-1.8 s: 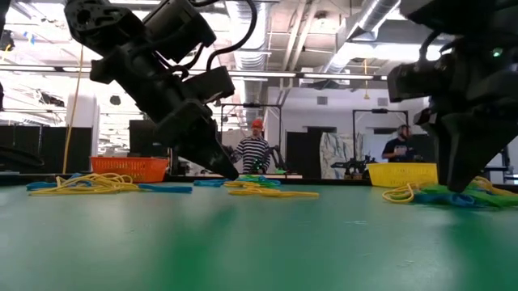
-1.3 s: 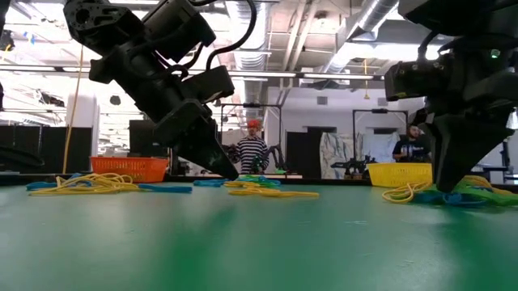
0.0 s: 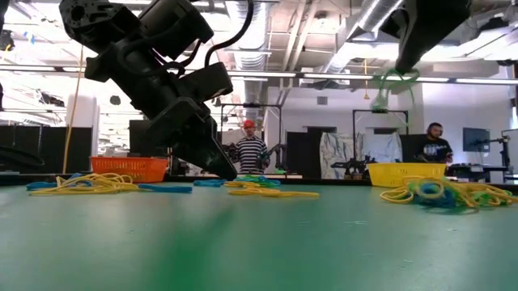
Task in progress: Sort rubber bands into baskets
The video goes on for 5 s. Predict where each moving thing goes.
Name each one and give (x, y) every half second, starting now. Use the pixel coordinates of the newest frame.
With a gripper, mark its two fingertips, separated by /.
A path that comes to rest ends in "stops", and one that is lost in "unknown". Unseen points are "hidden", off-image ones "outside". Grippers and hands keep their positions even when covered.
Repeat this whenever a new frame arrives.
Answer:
green rubber band: (393, 91) (376, 83) (350, 60) (331, 51) (322, 61) (314, 65) (306, 63) (305, 65) (303, 71) (301, 77) (298, 84)
green rubber band: (398, 91) (381, 82) (355, 61) (337, 53) (328, 66) (323, 71) (320, 70) (317, 69) (314, 70) (311, 77) (314, 81)
robot's left gripper: (234, 175)/(234, 178) (236, 170)/(238, 174) (288, 89)/(293, 83) (307, 36)/(308, 12) (317, 40)/(318, 22) (315, 44)/(316, 38) (314, 49)/(314, 49) (314, 51)/(314, 51) (313, 52)/(313, 52) (311, 60)/(311, 60) (309, 65)/(309, 65)
robot's right gripper: (398, 73)/(398, 73) (390, 77)/(390, 77) (353, 38)/(352, 38) (336, 28)/(336, 28) (323, 39)/(323, 39) (322, 46)/(321, 47) (322, 47)/(321, 47) (338, 62)/(337, 64) (333, 64)/(330, 66) (321, 83)/(315, 84) (324, 89)/(324, 89)

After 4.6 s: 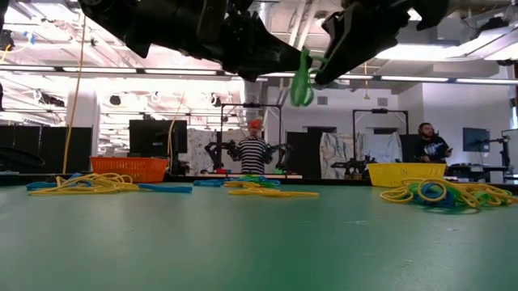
green rubber band: (301, 78) (297, 86) (286, 99) (275, 112) (252, 122) (195, 132) (141, 144) (132, 165) hidden hidden hidden
green rubber band: (310, 79) (315, 81) (336, 125) (358, 168) (371, 196) stops
orange plastic basket: (129, 170) (129, 170) (129, 170) (129, 170) (129, 170) (129, 170) (129, 170) (129, 170) (135, 170) stops
robot's left gripper: (310, 63)/(310, 63) (309, 65)/(309, 65) (309, 66)/(309, 66) (296, 82)/(296, 82) (252, 114)/(252, 114) (188, 117)/(188, 117) (139, 141)/(139, 141) (129, 158)/(135, 161) (159, 158)/(166, 155) (216, 137)/(220, 130) (239, 108)/(241, 102)
robot's right gripper: (320, 83)/(315, 83) (326, 90)/(325, 90) (336, 98)/(335, 98) (367, 114)/(364, 114) (375, 117)/(368, 112) (359, 147)/(357, 137) (359, 148)/(357, 137) (357, 147)/(355, 136) (356, 145)/(354, 135) (358, 150)/(356, 140) (360, 157)/(359, 148)

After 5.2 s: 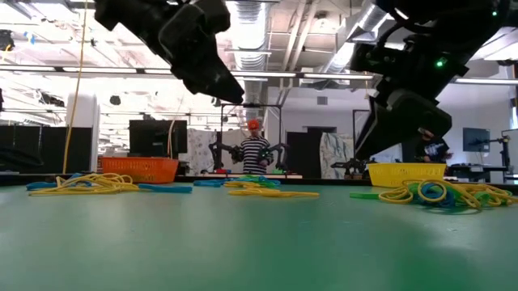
yellow rubber band: (282, 193) (282, 193) (282, 193) (282, 193) (282, 193) (284, 193) (288, 175) (328, 126) (370, 117) (399, 133) (417, 152)
robot's left gripper: (241, 101)/(242, 94) (237, 101)/(237, 96) (232, 111)/(232, 106) (231, 109)/(231, 103) (229, 107)/(229, 101) stops
robot's right gripper: (357, 159)/(356, 150) (351, 158)/(350, 150) (338, 154)/(338, 147) (277, 122)/(279, 124) (261, 179)/(264, 177) (268, 199)/(268, 198) (282, 158)/(282, 158) (324, 98)/(325, 98) (363, 93)/(364, 93) (391, 109)/(391, 109) (401, 134)/(401, 134)

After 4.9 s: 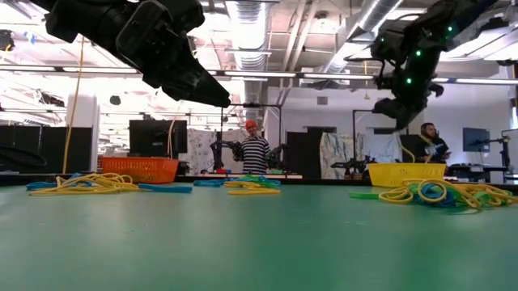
yellow rubber band: (253, 192) (253, 192) (253, 192) (253, 192) (253, 192) (253, 192) (252, 190) (249, 188) (247, 187) (278, 166) (314, 140)
robot's right gripper: (400, 129)/(401, 129) (404, 146)/(405, 145) (401, 145)/(404, 144) (386, 147)/(396, 146) (350, 132)/(353, 135) (303, 128)/(302, 132) (281, 184)/(281, 182) (266, 203)/(268, 200) (266, 201)/(266, 201) (277, 155)/(277, 155) (316, 119)/(316, 119)

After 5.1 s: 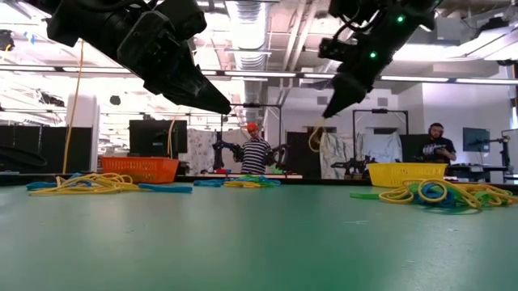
yellow rubber band: (321, 135) (367, 138) (400, 141) (409, 155) (409, 166) hidden hidden hidden hidden hidden hidden
robot's left gripper: (229, 111)/(228, 106) (229, 111)/(228, 106) (229, 111)/(228, 106) (229, 111)/(228, 106) (229, 111)/(228, 106) (229, 111)/(228, 106) (229, 111)/(228, 107) (216, 127)/(217, 128) (209, 138)/(214, 141) (219, 149)/(224, 149) (225, 165)/(229, 165)
robot's right gripper: (326, 117)/(326, 117) (370, 122)/(370, 122) (398, 129)/(399, 129) (405, 149)/(405, 148) (399, 163)/(401, 162) (393, 160)/(399, 157) (371, 139)/(379, 136) (338, 117)/(342, 118) (301, 133)/(300, 132) (286, 147)/(283, 145) (281, 128)/(277, 128)

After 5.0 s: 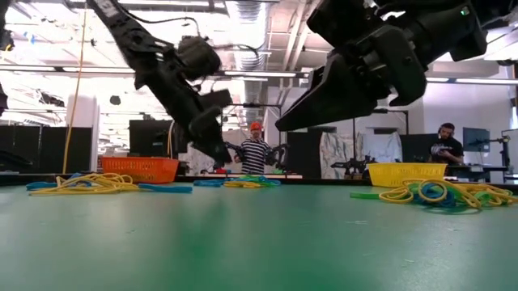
yellow rubber band: (242, 184) (242, 184) (241, 183) (243, 167) (246, 148) (248, 131) (248, 127) (249, 124) (249, 124) (272, 127) (315, 133)
robot's left gripper: (223, 168)/(228, 169) (232, 183)/(237, 185) (234, 183)/(234, 183) (239, 142)/(239, 142) (243, 101)/(243, 101) (246, 96)/(246, 96) (247, 91)/(247, 91) (248, 87)/(248, 87) (247, 87)/(247, 87) (242, 91)/(242, 90) (233, 101)/(231, 96)
robot's right gripper: (281, 128)/(277, 128) (284, 128)/(280, 129) (285, 130)/(281, 129) (284, 130)/(280, 129) (278, 132)/(284, 129) (266, 119)/(274, 118) (263, 117)/(271, 116) (258, 113)/(267, 114) (262, 115)/(263, 115) (270, 120)/(270, 120) (309, 105)/(309, 105)

